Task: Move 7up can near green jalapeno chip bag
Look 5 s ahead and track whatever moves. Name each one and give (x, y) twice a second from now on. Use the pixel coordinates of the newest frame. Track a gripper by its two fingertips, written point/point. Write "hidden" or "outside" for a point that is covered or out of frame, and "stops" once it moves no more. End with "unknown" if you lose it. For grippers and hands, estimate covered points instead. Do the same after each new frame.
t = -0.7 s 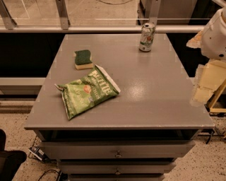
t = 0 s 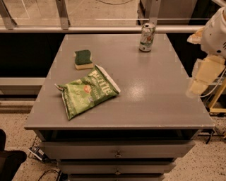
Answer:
robot gripper with yellow fingers: (190, 95)/(188, 40) (182, 77)/(192, 31) (173, 60)/(196, 22) (168, 53)/(194, 18) (165, 53)/(191, 19) (151, 49)/(177, 21) (143, 46)/(169, 24) (140, 45)/(165, 27) (137, 45)/(161, 30) (136, 40)/(153, 29) (137, 39)/(150, 30)

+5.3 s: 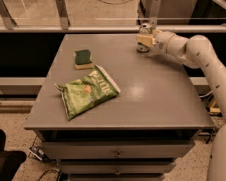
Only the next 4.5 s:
7up can: (144, 38) (144, 35) (143, 32) (144, 29) (148, 27) (151, 43) (151, 63) (148, 78) (146, 82) (146, 82)
robot gripper with yellow fingers: (137, 38)/(148, 31) (136, 35)/(148, 28) (135, 31)/(147, 25) (136, 29)/(148, 22) (138, 27)/(152, 20) (141, 44)/(156, 35) (141, 65)/(156, 54) (138, 81)/(152, 69) (136, 84)/(150, 72) (135, 84)/(150, 72)

